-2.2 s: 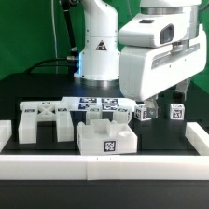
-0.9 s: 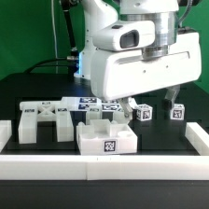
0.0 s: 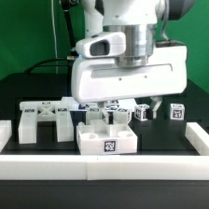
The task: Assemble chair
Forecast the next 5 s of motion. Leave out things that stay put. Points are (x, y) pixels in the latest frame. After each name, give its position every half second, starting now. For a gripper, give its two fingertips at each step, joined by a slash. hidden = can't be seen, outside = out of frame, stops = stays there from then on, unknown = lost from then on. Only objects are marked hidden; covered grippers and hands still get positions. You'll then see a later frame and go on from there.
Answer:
white chair seat: (106, 137) (106, 137) (106, 137) (102, 138) (102, 138) (123, 142) (144, 146) (158, 149) (170, 151) stops
gripper: (112, 124)/(146, 120) (107, 134)/(140, 130) (112, 138)/(133, 136) (122, 137)/(124, 137) (122, 137)/(124, 137) (145, 142)/(147, 142) (172, 150)/(174, 150) (192, 153)/(194, 153) (177, 153)/(192, 153) (155, 134)/(193, 132) (126, 108)/(160, 105)

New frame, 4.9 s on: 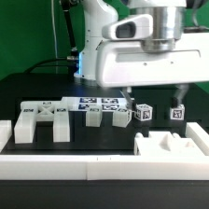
gripper: (132, 110)/(167, 107) (124, 108)/(159, 106) (103, 105)/(137, 105) (99, 102)/(132, 104) (98, 104)/(129, 107) (104, 99)/(134, 102) (105, 99)/(134, 102) (106, 104)/(136, 107) (109, 109)/(139, 112) (110, 111)/(139, 114) (109, 116)/(138, 119)

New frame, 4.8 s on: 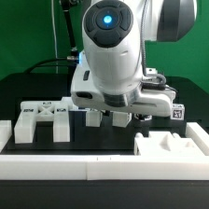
white chair leg: (122, 116) (122, 116) (123, 116) (129, 101) (132, 96) (136, 98) (141, 99) (155, 95) (165, 101) (167, 102) (185, 106)
gripper: (109, 115)/(139, 118) (112, 117)/(135, 119) (117, 117)/(130, 119) (123, 104)/(136, 105) (125, 97)/(139, 98) (131, 95)/(147, 95) (134, 99)/(150, 99) (147, 91)/(165, 90) (154, 93)/(172, 92) (158, 94)/(176, 93) (178, 98)/(197, 98)

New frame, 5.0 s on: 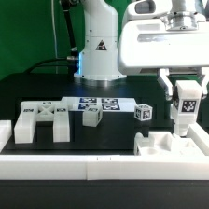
white chair leg: (185, 106) (189, 113) (191, 119) (194, 124) (194, 129) (194, 131) stops
gripper: (178, 98)/(197, 98) (179, 105)/(197, 104) (184, 111)/(202, 110) (186, 115)/(204, 115) (187, 121)/(205, 121) (186, 123)/(204, 123) (186, 124)/(204, 124) (174, 125)/outside (171, 112)/outside (169, 117)/outside (172, 121)/outside

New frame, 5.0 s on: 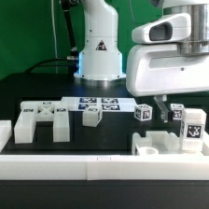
white chair seat: (168, 150) (169, 150) (169, 150) (171, 150) (173, 150) (174, 150) (174, 150) (174, 150) (173, 150) (176, 149) (179, 149)
white chair leg: (193, 132) (192, 132) (193, 132) (193, 132) (195, 132) (197, 132) (197, 132) (197, 132) (197, 133) (199, 133) (201, 133)
gripper: (172, 121)/outside (183, 122)/(203, 120) (184, 121)/(202, 120) (184, 120)/(203, 121) (188, 120)/(205, 123) (182, 119)/outside (180, 121)/outside (182, 122)/outside (191, 122)/(207, 120) (191, 121)/outside (194, 120)/outside

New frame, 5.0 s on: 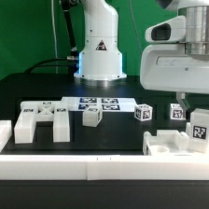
gripper: (194, 120)/outside (195, 120)/outside (186, 119)/outside (184, 121)/outside (185, 124)/outside (190, 124)/outside (192, 123)/outside (193, 122)/outside (194, 121)/outside (183, 119)/outside (184, 121)/outside

